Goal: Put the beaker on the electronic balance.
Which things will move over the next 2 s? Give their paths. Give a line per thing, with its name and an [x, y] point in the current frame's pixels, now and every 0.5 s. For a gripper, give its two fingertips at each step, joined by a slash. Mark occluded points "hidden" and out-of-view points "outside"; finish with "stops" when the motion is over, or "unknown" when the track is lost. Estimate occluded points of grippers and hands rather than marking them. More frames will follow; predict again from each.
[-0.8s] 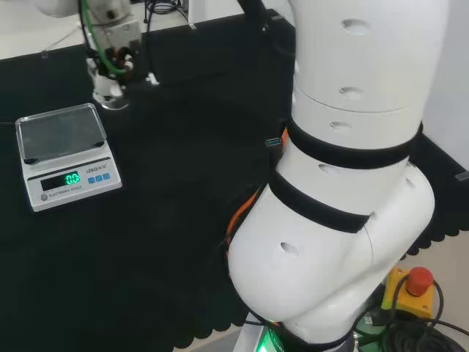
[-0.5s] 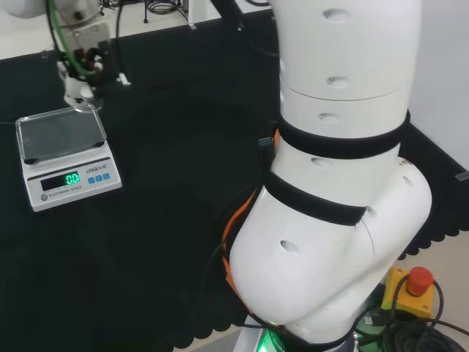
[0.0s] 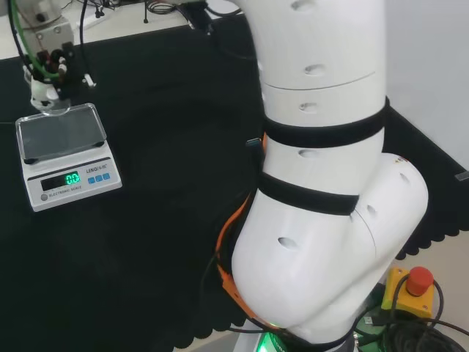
clear glass beaker: [52, 100] [47, 119] [50, 124] [52, 130] [55, 136]
robot gripper: [37, 104]/[62, 97] [32, 122]/[57, 115] [35, 127]/[60, 120] [38, 132]/[62, 124] [40, 136]/[64, 129]

